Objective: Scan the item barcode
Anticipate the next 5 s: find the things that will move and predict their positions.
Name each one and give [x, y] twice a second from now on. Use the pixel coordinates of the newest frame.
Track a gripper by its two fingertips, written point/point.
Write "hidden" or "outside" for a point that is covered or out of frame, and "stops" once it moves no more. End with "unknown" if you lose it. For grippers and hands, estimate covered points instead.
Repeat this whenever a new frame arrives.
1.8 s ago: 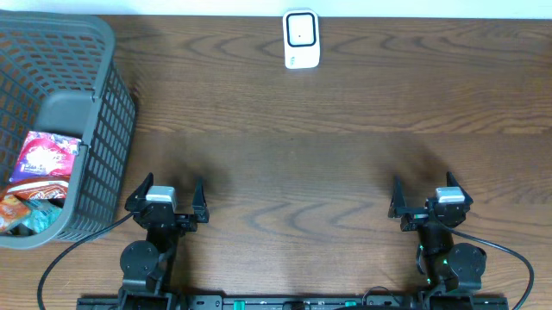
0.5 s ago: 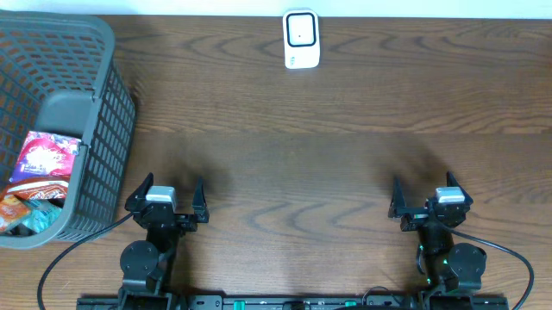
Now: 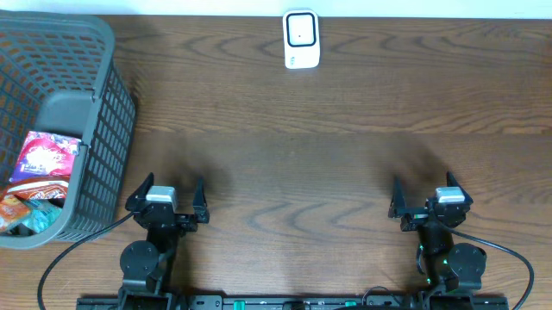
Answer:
pink and purple packet: [45, 158] [45, 158] [45, 158] [45, 158] [45, 158] [45, 158] [45, 158] [48, 157] [57, 153] stops
red and white snack wrapper: [41, 189] [41, 189] [41, 189] [41, 189] hidden [41, 189] [41, 189] [46, 189] [81, 181] [95, 186] [97, 188]
left gripper: [152, 173]/[201, 177] [191, 172]/[232, 190] [142, 156]/[200, 179] [58, 79]/[122, 75] [8, 55]/[50, 62] [3, 90]/[45, 119] [41, 148]/[71, 153] [46, 155]/[69, 159] [25, 142]/[47, 148] [49, 102]/[80, 114] [54, 109]/[83, 120]

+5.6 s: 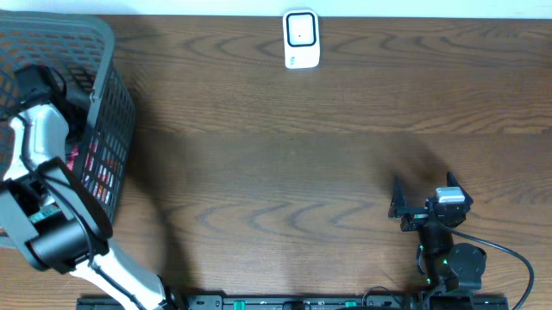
pink and purple packet: [60, 153] [62, 155] [28, 67] [150, 76] [286, 118] [292, 132] stops
left gripper: [50, 133]/[74, 139] [55, 138]/[72, 143] [20, 74]/[41, 83] [144, 79]/[163, 87] [280, 110]/[299, 114] [223, 128]/[248, 132] [123, 137]/[147, 144] [22, 146]/[47, 155] [34, 174]/[58, 175] [28, 195]/[52, 191] [28, 200]/[41, 196]

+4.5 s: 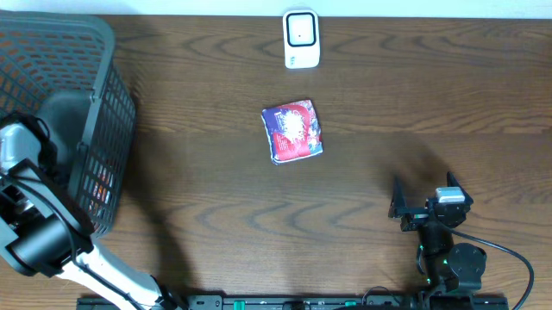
teal packet: hidden hidden [21, 121] [171, 31] [293, 82] [321, 115] [333, 127] stops
left gripper: [28, 195]/[52, 191] [28, 200]/[41, 196] [7, 112]/[22, 115] [162, 28]/[174, 45] [285, 75]/[293, 89] [314, 106]/[325, 113] [266, 72]/[277, 92] [92, 76]/[113, 96] [7, 131]/[33, 139] [14, 172]/[40, 176] [19, 206]/[46, 206]

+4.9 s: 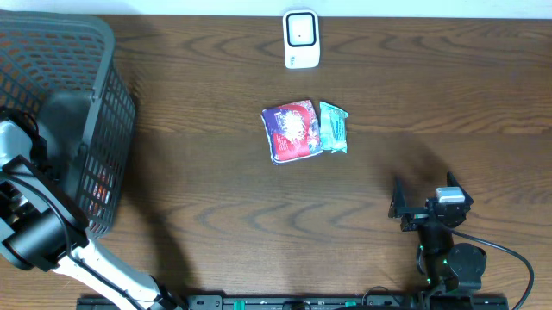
small orange pack: hidden [31, 214] [26, 122] [170, 62] hidden [251, 137] stops
red and white snack wrapper: [97, 192] [97, 192] [97, 192] hidden [97, 192] [97, 192] [97, 192] [97, 192] [96, 193] [86, 189] [64, 176]
left gripper: [19, 205]/[47, 205] [21, 210]/[43, 208] [14, 123]/[37, 128] [159, 57]/[169, 79] [248, 110]/[264, 115] [241, 114]/[266, 117] [79, 93]/[108, 105] [32, 121]/[60, 127] [58, 167]/[78, 164] [63, 177]/[76, 174] [47, 164]/[60, 162]

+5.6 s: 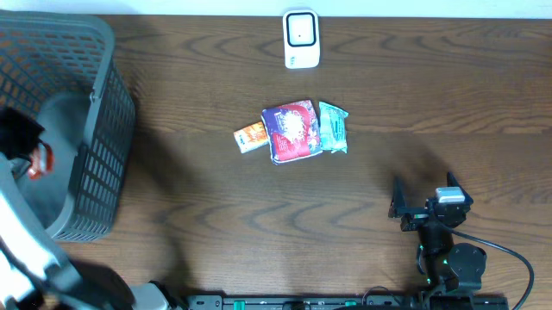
red and white snack wrapper: [37, 160] [88, 98] [174, 71] [244, 107] [244, 132] [229, 127] [224, 130] stops
left gripper: [28, 148]/[40, 148] [82, 93]/[92, 101] [171, 68]/[179, 81] [239, 100]/[249, 109] [236, 128]/[256, 131] [220, 134]/[248, 137] [217, 143]/[246, 145] stops
right gripper: [397, 177]/[449, 172] [397, 177]/[449, 172] [397, 177]/[449, 172] [397, 177]/[449, 172] [397, 177]/[449, 172] [397, 177]/[449, 172] [397, 177]/[449, 172] [377, 190]/[421, 167] [391, 198]/[442, 161] [383, 167]/[413, 144] [357, 129]/[360, 125]

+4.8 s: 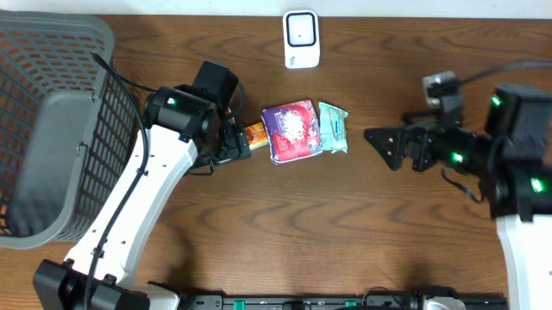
pink and purple packet: [292, 132] [292, 132] [292, 132] [292, 132] [292, 132] [292, 132] [292, 132] [322, 127] [343, 125] [352, 124] [358, 124]
teal packet: [333, 127] [333, 127] [332, 128] [338, 126] [356, 120] [375, 114] stops
right gripper: [365, 135]/[369, 130] [347, 124]/[351, 118] [335, 125]/[338, 117] [327, 128]/[331, 122] [326, 120]/[330, 113] [325, 112]/[330, 103] [308, 129]/[312, 118] [325, 124]/[329, 114] [335, 118]/[336, 106] [333, 115]/[332, 100] [332, 114]/[329, 96]

